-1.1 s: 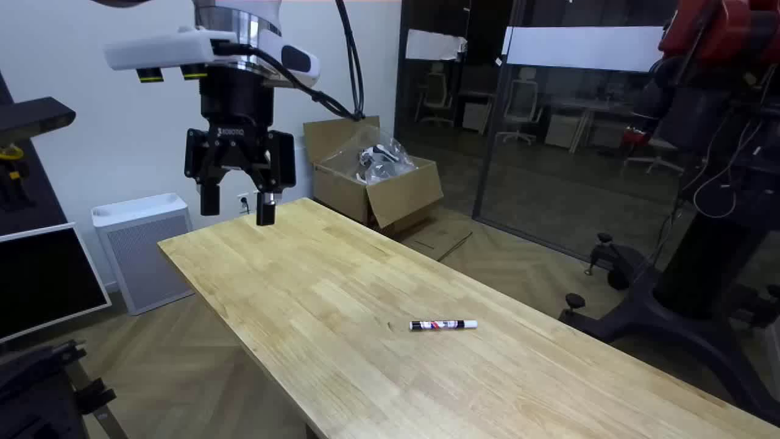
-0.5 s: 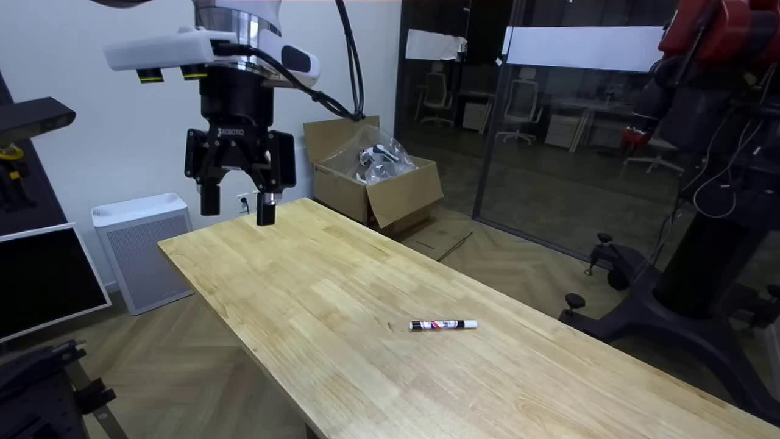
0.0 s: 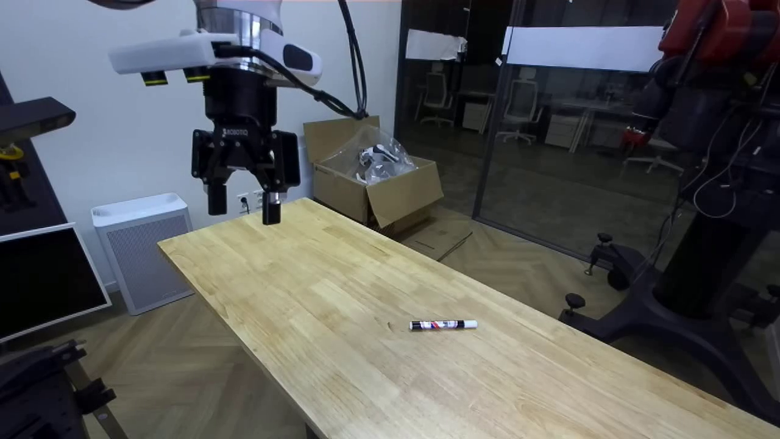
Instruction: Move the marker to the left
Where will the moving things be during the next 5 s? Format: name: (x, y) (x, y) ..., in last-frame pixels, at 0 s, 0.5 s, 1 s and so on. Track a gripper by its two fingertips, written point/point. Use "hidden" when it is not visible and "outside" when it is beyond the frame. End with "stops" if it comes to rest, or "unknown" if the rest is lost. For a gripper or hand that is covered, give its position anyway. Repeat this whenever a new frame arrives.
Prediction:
black and white marker: (442, 324) (442, 324) (442, 324) (442, 324) (442, 324) (442, 324) (442, 324) (442, 324) (443, 323) (443, 319) (440, 309)
gripper: (271, 222)/(222, 213) (350, 216)/(309, 206) (395, 241)/(365, 214) (400, 245)/(371, 218) (448, 276)/(424, 242) (447, 301)/(429, 270) (447, 313)/(430, 283) (444, 326)/(428, 296) (439, 359)/(424, 326) (445, 353)/(430, 320) (450, 339)/(433, 308)

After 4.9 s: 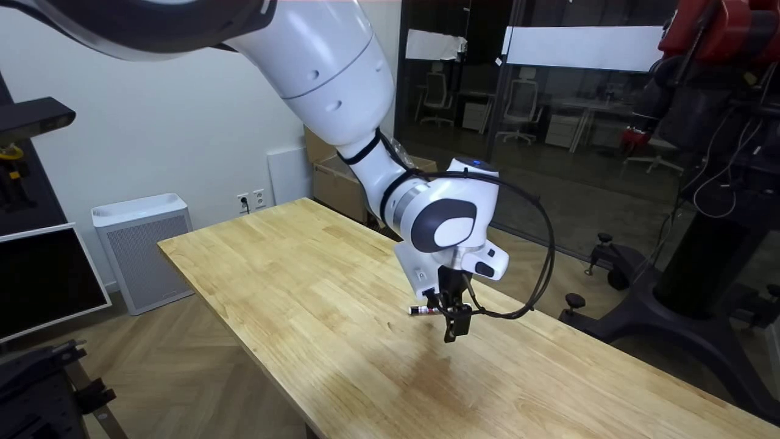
gripper: (449, 340)/(432, 309) (464, 317)/(443, 290) (455, 299)/(434, 275) (452, 320)/(432, 294) (447, 327)/(435, 311) (440, 320)/(437, 315) (431, 318)/(428, 313) (429, 317)/(425, 312) (428, 315)/(424, 311) (430, 315)/(422, 306) (436, 309)/(419, 290)

